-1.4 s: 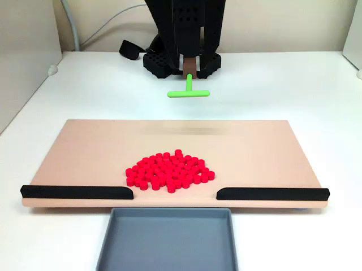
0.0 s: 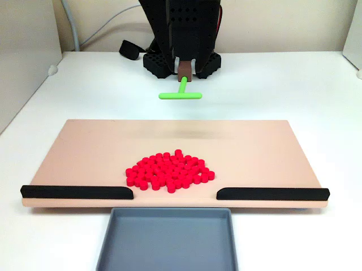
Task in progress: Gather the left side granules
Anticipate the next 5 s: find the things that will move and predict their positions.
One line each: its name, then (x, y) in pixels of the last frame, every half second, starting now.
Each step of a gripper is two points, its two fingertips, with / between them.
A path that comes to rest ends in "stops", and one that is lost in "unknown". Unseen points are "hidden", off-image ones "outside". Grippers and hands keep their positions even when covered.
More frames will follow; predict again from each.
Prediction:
green T-shaped pusher with brown handle: (182, 81) (183, 81) (199, 82) (230, 99) (249, 121) (257, 138) (263, 151) (253, 159) (253, 168) (251, 169) (248, 170)
gripper: (176, 69)/(185, 69) (176, 69)/(186, 70) (205, 68)/(214, 69) (250, 88)/(258, 91) (268, 105)/(275, 110) (276, 124)/(280, 130) (284, 140)/(287, 146) (272, 148)/(274, 155) (272, 157)/(275, 164) (268, 162)/(270, 169) (260, 164)/(262, 171)

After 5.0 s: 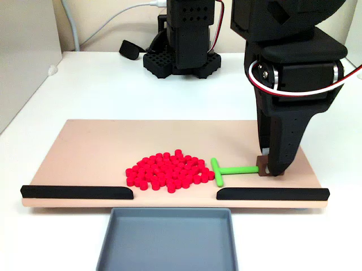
green T-shaped pusher with brown handle: (248, 170) (240, 170) (233, 169) (225, 169) (224, 169) (232, 169) (282, 111) (244, 64) (201, 72) (179, 86) (180, 89)
gripper: (260, 164)/(262, 171) (249, 162)/(251, 169) (241, 163)/(243, 170) (235, 163)/(237, 171) (233, 164)/(235, 171) (249, 160)/(252, 167) (305, 105)/(312, 110) (254, 43)/(263, 44) (168, 49)/(178, 49) (171, 74)/(181, 75) (171, 78)/(181, 78)

